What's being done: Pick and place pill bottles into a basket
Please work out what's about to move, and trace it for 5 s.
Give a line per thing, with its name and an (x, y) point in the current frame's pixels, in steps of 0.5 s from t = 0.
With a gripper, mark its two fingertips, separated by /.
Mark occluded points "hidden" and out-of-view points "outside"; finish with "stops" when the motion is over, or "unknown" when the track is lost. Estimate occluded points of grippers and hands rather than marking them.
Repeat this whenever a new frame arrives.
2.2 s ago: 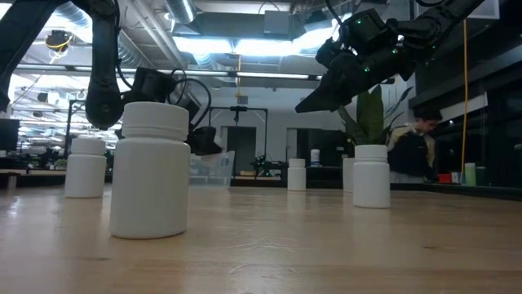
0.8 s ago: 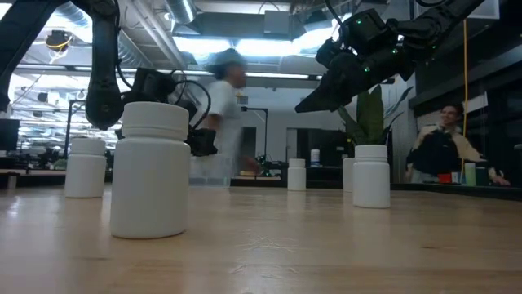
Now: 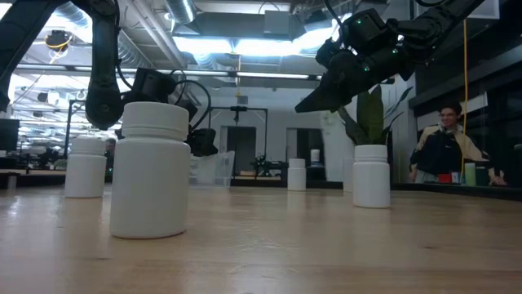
white pill bottle: (189, 169) (207, 168) stops
robot's left gripper: (206, 150)/(217, 152) (207, 147)/(218, 149) (218, 119)/(226, 122) (205, 87)/(206, 87) (177, 97)/(177, 97) (167, 78)/(160, 70) (131, 46)/(117, 36) (101, 88)/(90, 80) (86, 119)/(72, 113) (89, 131)/(76, 128) (88, 149)/(74, 151)

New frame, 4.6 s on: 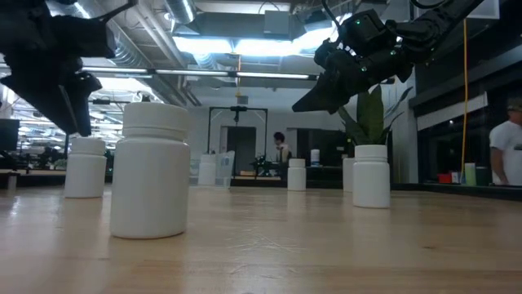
white pill bottle: (86, 168) (89, 168) (104, 169) stops
robot's left gripper: (88, 136)/(75, 135) (93, 149)/(79, 150) (106, 150)/(95, 151) (108, 150)/(99, 151) (120, 145)/(111, 146) (118, 146)/(105, 146) (115, 154)/(102, 157) (115, 156)/(102, 159) (120, 147)/(106, 149) (117, 148)/(105, 150) (115, 148)/(105, 150)

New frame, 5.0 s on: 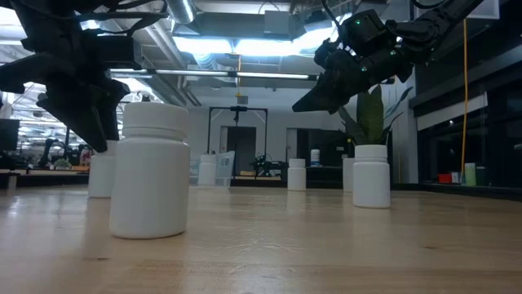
white pill bottle: (108, 169) (106, 163) (133, 133) (169, 120) hidden hidden hidden hidden hidden hidden hidden
robot's left gripper: (115, 148)/(105, 150) (115, 141)/(104, 142) (133, 111)/(127, 110) (176, 95)/(176, 96) (178, 102)/(181, 103) (175, 131)/(178, 134) (184, 129)/(187, 131) (179, 143)/(182, 147) stops

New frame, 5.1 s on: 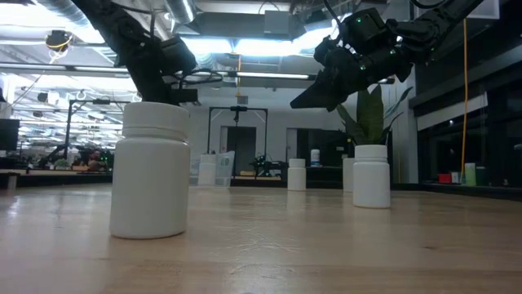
robot's left gripper: (178, 146)/(182, 149) (179, 154)/(183, 157) (178, 154)/(183, 158) (178, 154)/(183, 158) (178, 149)/(183, 154) (186, 111)/(191, 114) (191, 43)/(190, 38) (172, 66)/(170, 64) (174, 105)/(174, 105) (182, 96)/(182, 96) (182, 97)/(181, 97)
robot's right gripper: (291, 105)/(291, 105) (291, 105)/(291, 105) (291, 105)/(291, 105) (291, 105)/(291, 105) (291, 105)/(291, 105) (291, 105)/(291, 105) (291, 105)/(291, 105) (291, 103)/(291, 104) (298, 116)/(298, 116) (329, 147)/(329, 147) (374, 99)/(373, 99)

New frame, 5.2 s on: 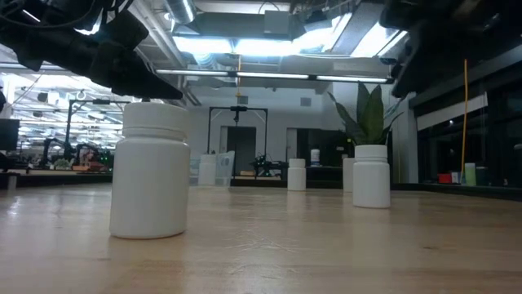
robot's right gripper: (401, 94)/(400, 95) (455, 110)/(454, 111) (465, 138)/(464, 138) (461, 138)/(460, 139) (461, 136)/(460, 136) (462, 135)/(459, 136) (475, 130)/(444, 140) (442, 123)/(418, 133) (431, 149)/(413, 157) (432, 173)/(410, 177) (415, 196)/(397, 196)

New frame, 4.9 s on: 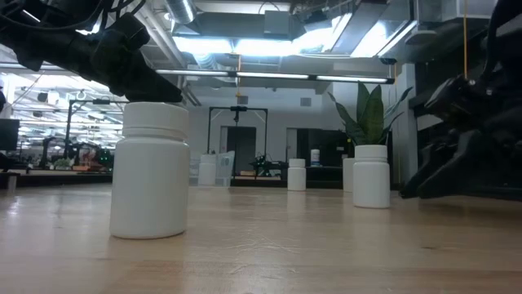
white pill bottle: (371, 176) (369, 176) (368, 176) (367, 176) (366, 176) (364, 173) (354, 159) (341, 139) (334, 113) (311, 87) (298, 73)
robot's left gripper: (182, 99)/(180, 94) (182, 99)/(180, 94) (182, 99)/(180, 94) (181, 100)/(180, 96) (180, 102)/(179, 98) (180, 102)/(179, 98) (180, 102)/(179, 98) (180, 102)/(179, 98) (180, 102)/(179, 98) (181, 100)/(179, 96) (187, 86)/(183, 77)
robot's right gripper: (422, 200)/(402, 198) (390, 206)/(375, 202) (374, 204)/(365, 204) (364, 206)/(357, 205) (360, 201)/(355, 201) (358, 199)/(354, 199) (351, 182)/(344, 185) (336, 160)/(328, 166) (333, 121)/(327, 128) (301, 96)/(296, 101) (292, 84)/(288, 90)

